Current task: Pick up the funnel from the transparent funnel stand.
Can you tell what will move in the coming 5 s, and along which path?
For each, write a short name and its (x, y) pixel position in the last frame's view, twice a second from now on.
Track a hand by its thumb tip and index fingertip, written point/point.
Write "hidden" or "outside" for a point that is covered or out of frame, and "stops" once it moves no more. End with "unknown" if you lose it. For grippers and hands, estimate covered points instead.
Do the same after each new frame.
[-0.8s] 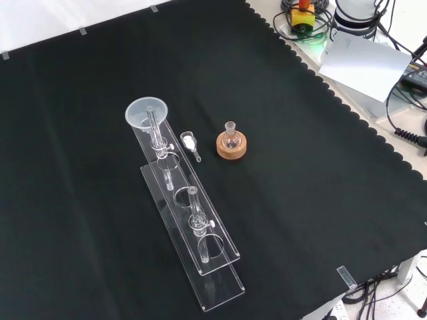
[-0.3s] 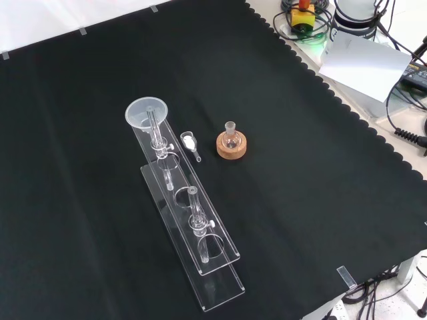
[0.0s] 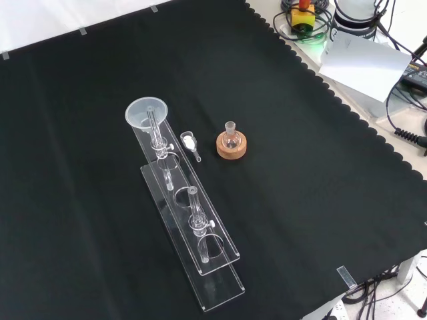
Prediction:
white robot hand: outside outside outside (178, 29)/(130, 23) (183, 58)/(128, 53) (178, 78)/(120, 72) (175, 99)/(115, 97) (179, 105)/(115, 106) (182, 111)/(114, 115) (184, 116)/(114, 123) (183, 117)/(114, 126)

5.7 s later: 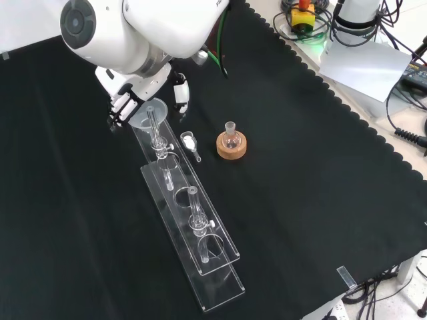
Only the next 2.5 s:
translucent plastic funnel: (147, 118) (147, 118) (150, 117) (155, 107) (161, 83) (166, 59)
white robot hand: (181, 120)/(113, 131) (181, 119)/(115, 130) (182, 119)/(118, 129) (185, 110)/(124, 116) (192, 88)/(129, 90) (199, 65)/(134, 63)

